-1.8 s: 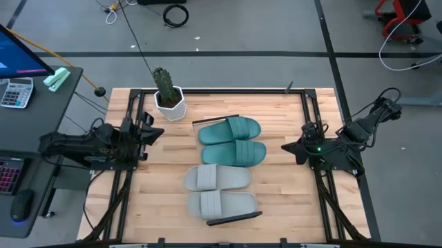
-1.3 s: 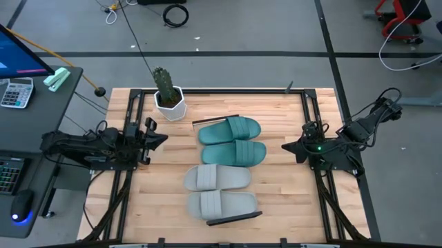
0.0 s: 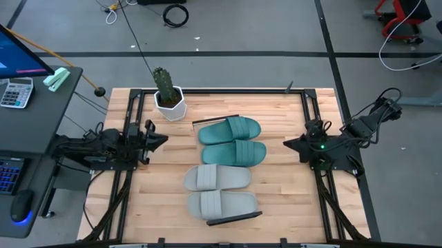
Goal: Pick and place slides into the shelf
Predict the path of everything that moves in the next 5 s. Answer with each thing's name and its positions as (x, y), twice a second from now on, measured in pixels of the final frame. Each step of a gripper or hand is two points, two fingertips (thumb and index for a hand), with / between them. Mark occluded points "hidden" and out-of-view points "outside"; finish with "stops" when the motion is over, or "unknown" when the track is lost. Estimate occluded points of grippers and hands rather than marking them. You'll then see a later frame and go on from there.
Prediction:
robot's right gripper: (283, 144)/(283, 144) (277, 155)/(277, 155) (287, 137)/(287, 137) (283, 138)/(283, 138) (287, 130)/(287, 130) (283, 136)/(283, 136) (277, 142)/(277, 142) (275, 147)/(275, 147) (272, 149)/(272, 149) stops

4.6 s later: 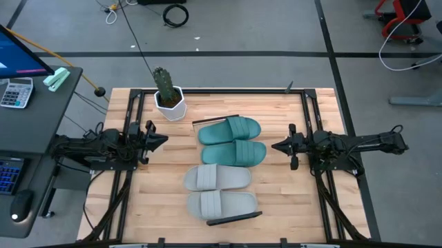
human hand: outside outside outside outside (1, 225)/(8, 222) (0, 215)/(7, 207) (0, 208)/(9, 197) (1, 207)/(14, 194) (3, 208)/(18, 195) stops

